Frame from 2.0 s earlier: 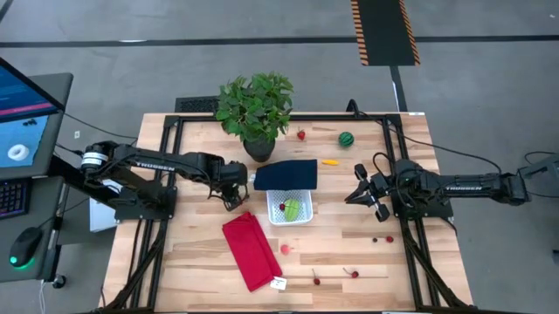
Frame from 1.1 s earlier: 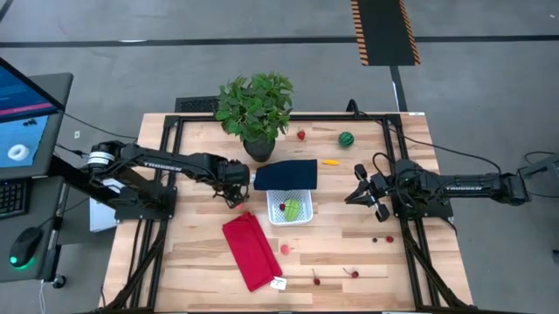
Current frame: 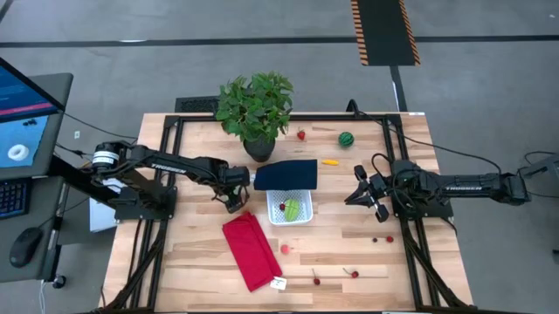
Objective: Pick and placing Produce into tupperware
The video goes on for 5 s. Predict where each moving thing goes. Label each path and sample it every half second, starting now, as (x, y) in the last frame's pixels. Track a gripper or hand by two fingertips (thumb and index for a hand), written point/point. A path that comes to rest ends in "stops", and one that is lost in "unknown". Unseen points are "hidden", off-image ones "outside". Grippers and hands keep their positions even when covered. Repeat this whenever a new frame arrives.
small green cabbage: hidden hidden hidden hidden hidden (238, 189) (239, 191) (246, 199) (259, 205) (272, 208) (279, 211)
robot's left gripper: (229, 186)/(235, 199) (230, 188)/(235, 196) (231, 189)/(235, 198) (229, 194)/(235, 205) (229, 193)/(235, 202) (230, 188)/(236, 197) (232, 190)/(237, 199) (245, 197)/(249, 207) (260, 199)/(263, 210) (273, 202)/(275, 214) (280, 201)/(281, 216)

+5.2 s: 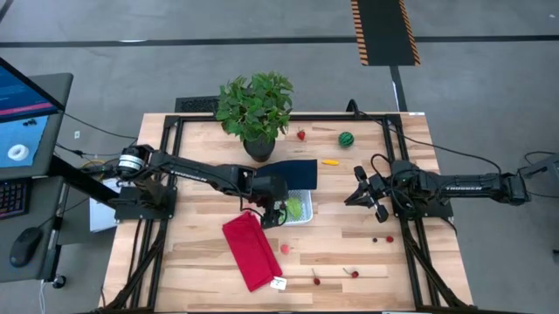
robot's left gripper: (280, 198)/(282, 214) (261, 188)/(264, 203) (230, 181)/(236, 189) (215, 170)/(223, 177) (218, 153)/(225, 160) (218, 137)/(226, 143) (217, 130)/(224, 133) (225, 129)/(233, 127) (225, 133)/(232, 128) (230, 135)/(235, 129) (232, 136)/(237, 129)

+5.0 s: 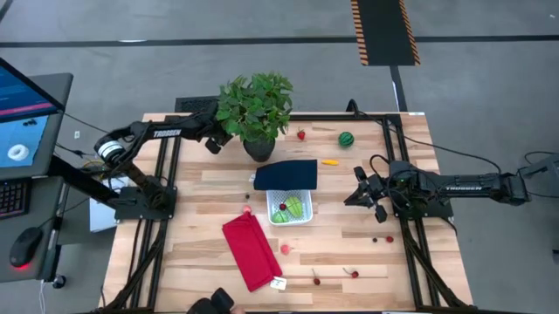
operator's hand: (226, 312)/(233, 309) (219, 309)/(228, 304) (218, 309)/(227, 304) (218, 308)/(226, 303) (217, 307)/(226, 303) (216, 308)/(224, 303) (215, 310)/(222, 304) outside outside outside outside
robot's left gripper: (232, 136)/(237, 129) (229, 133)/(233, 126) (229, 132)/(232, 126) (234, 134)/(237, 129) (232, 135)/(235, 131) (231, 134)/(233, 131) (231, 133)/(231, 133) (232, 135)/(232, 135) (225, 135)/(225, 135) (221, 134)/(224, 131) (218, 130)/(225, 128)

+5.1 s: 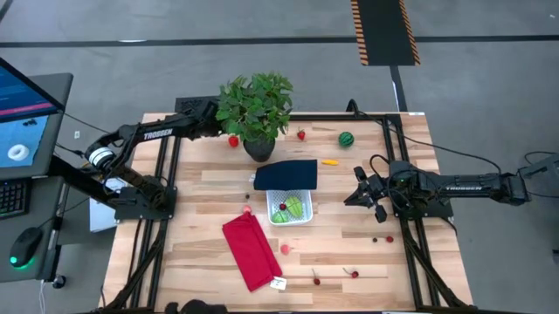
red strawberry: (233, 140) (233, 140) (233, 141) (233, 141) (233, 141) (233, 141) (228, 143) (218, 148) (224, 163) (235, 179) (245, 196)
robot's left gripper: (219, 129)/(226, 128) (227, 128)/(233, 130) (230, 132)/(235, 135) (232, 130)/(237, 133) (231, 132)/(236, 133) (232, 133)/(232, 133) (227, 136)/(227, 136) (219, 140)/(219, 140) (213, 149)/(213, 149) (228, 169)/(228, 169) (247, 188)/(247, 188)

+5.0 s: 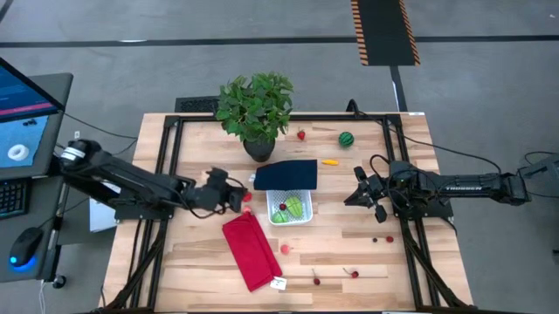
red strawberry: (245, 196) (266, 207) (280, 209) (282, 208) (276, 200) stops
robot's left gripper: (247, 188)/(247, 188) (268, 200)/(268, 200) (282, 204)/(282, 204) (281, 199)/(284, 204) (278, 198)/(283, 205) (270, 190)/(275, 198) (270, 208)/(272, 217) (277, 221)/(278, 231) (278, 234)/(277, 248) (281, 237)/(277, 258) (284, 240)/(279, 262)

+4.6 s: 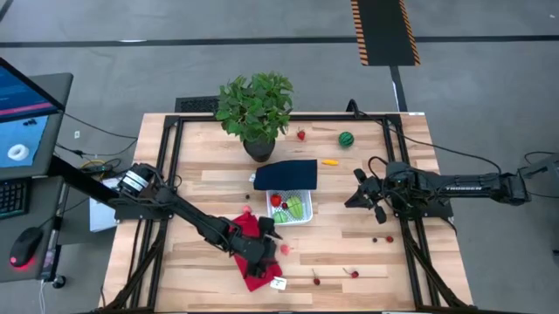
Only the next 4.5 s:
pink peach: (285, 249) (285, 249) (285, 249) hidden hidden hidden hidden (288, 233) (289, 210) (294, 211)
robot's left gripper: (282, 238)/(277, 260) (284, 240)/(279, 262) (287, 242)/(282, 263) (289, 244)/(284, 265) (288, 249)/(286, 259) (287, 252)/(287, 256) (290, 254)/(289, 258) (291, 233)/(291, 237) (292, 205)/(293, 209) (290, 196)/(292, 209)

